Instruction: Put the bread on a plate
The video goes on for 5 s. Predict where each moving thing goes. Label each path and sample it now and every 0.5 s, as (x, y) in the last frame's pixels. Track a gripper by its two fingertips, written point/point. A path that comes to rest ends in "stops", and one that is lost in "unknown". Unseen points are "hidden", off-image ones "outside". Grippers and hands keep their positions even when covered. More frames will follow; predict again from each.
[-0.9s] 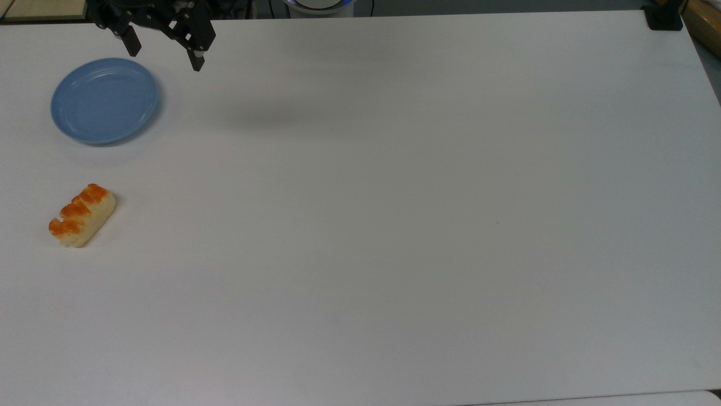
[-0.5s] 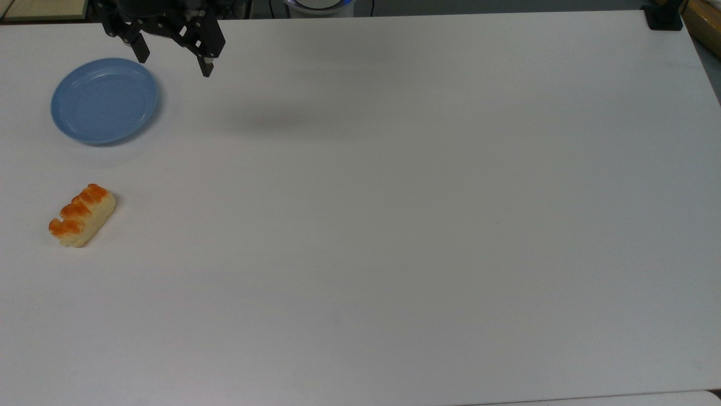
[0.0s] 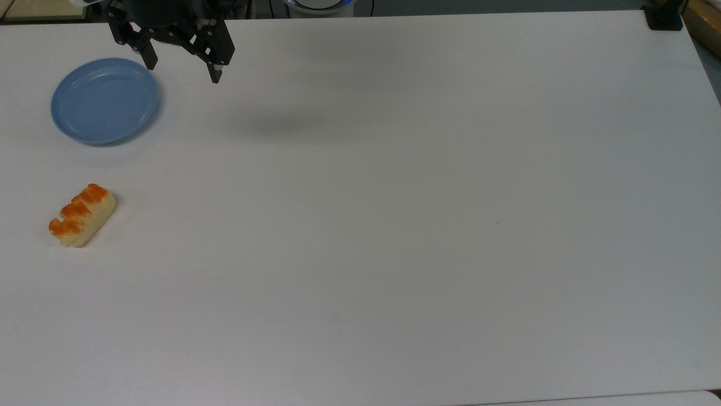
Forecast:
bread with orange topping: (82, 215) (82, 215) (82, 215) (82, 215) (82, 216) (81, 220) (63, 215) (36, 177) (45, 122) (89, 94) (102, 98)
gripper: (155, 65)/(214, 78) (126, 77)/(185, 93) (57, 128)/(107, 151) (49, 158)/(90, 185) (57, 184)/(93, 214) (73, 206)/(105, 233) (67, 217)/(82, 228) (26, 177)/(39, 187) (35, 114)/(52, 122) (86, 84)/(102, 89) (99, 97)/(118, 103)

